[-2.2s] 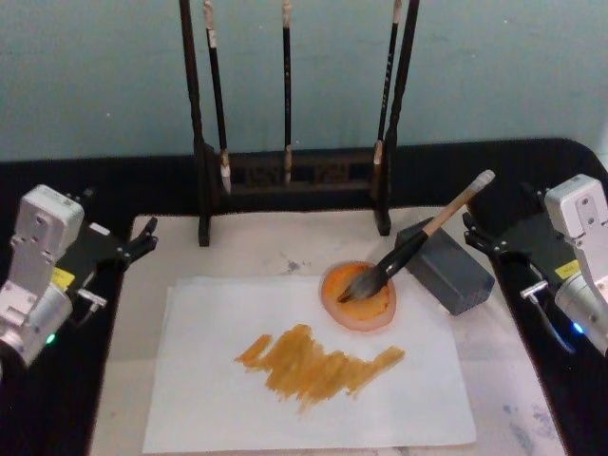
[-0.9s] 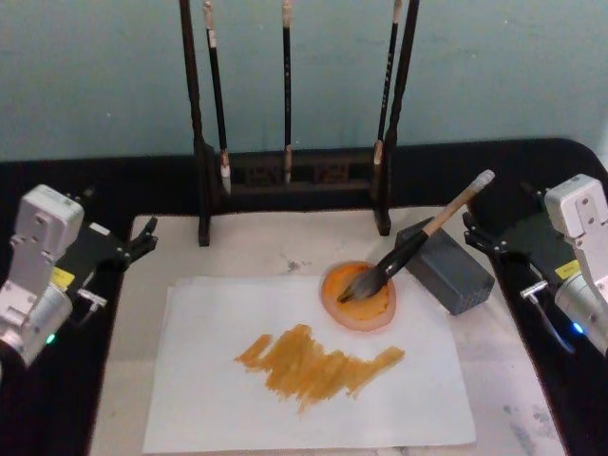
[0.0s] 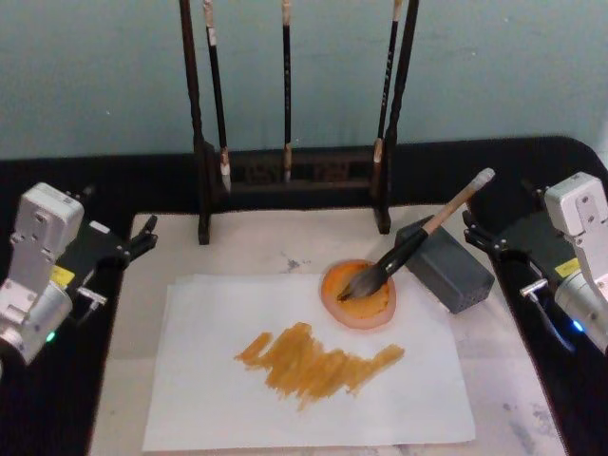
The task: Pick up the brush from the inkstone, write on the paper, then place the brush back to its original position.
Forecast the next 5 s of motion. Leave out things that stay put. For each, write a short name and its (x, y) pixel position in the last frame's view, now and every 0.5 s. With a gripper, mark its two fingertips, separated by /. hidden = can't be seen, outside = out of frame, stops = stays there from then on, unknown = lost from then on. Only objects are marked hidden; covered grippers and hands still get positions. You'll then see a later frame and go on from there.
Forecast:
large calligraphy brush with wooden handle: (410, 244) (410, 244) (410, 244) (410, 244) (410, 244) (410, 244) (410, 244) (410, 244) (411, 244) (411, 243) (397, 219)
robot's right gripper: (466, 212)/(521, 180) (468, 210)/(524, 181) (491, 207)/(543, 198) (508, 206)/(533, 226) (474, 177)/(495, 200) (453, 169)/(474, 194) (449, 164)/(470, 188) (452, 167)/(468, 184) (459, 174)/(464, 180) (459, 174)/(462, 178) (429, 139)/(433, 143)

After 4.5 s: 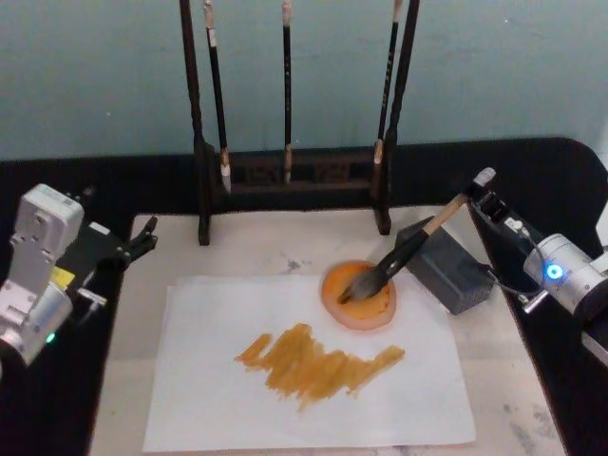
large calligraphy brush with wooden handle: (411, 243) (397, 219) (382, 195) (333, 202) (298, 234) (295, 248) (302, 241) (282, 234) (273, 247) (277, 240) (281, 234)
robot's right gripper: (459, 174)/(462, 178) (429, 139)/(433, 143) (407, 102)/(413, 104) (325, 110)/(333, 108) (272, 153)/(281, 147) (268, 168)/(276, 161) (282, 159)/(290, 152) (251, 149)/(259, 142) (251, 169)/(259, 163) (280, 155)/(288, 149) (267, 149)/(275, 143)

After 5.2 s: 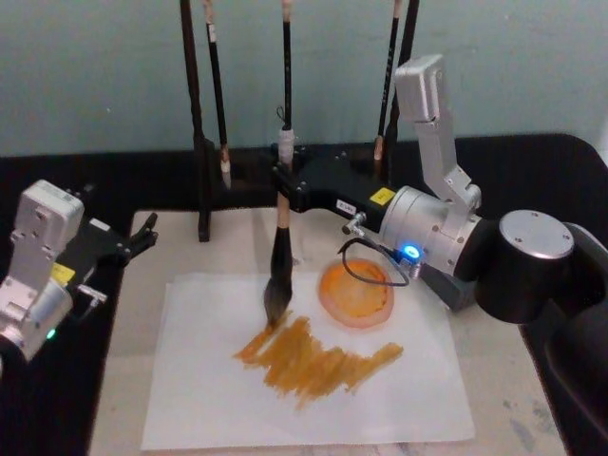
large calligraphy brush with wooden handle: (282, 234) (294, 236) (298, 233) (301, 221) (352, 208) (399, 225) (411, 247) (411, 248) (409, 246) (405, 246) (403, 245)
robot's right gripper: (264, 154)/(272, 148) (282, 165)/(290, 160) (289, 150)/(298, 145) (284, 128)/(292, 123) (371, 103)/(378, 104) (454, 143)/(458, 149) (473, 177)/(475, 183) (469, 183)/(472, 190) (457, 177)/(460, 183) (453, 181)/(456, 188) (456, 187)/(459, 193)

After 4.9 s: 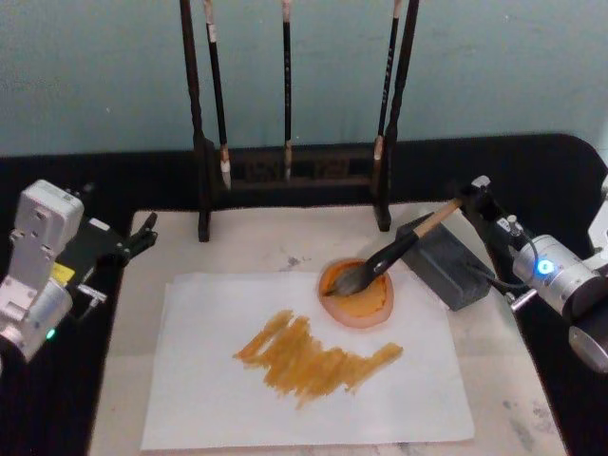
robot's right gripper: (454, 186)/(457, 192) (458, 188)/(460, 194) (454, 181)/(461, 198) (451, 173)/(464, 206) (455, 178)/(469, 213) (481, 194)/(506, 223) (440, 200)/(500, 191) (426, 229)/(488, 210) (432, 231)/(493, 217) stops

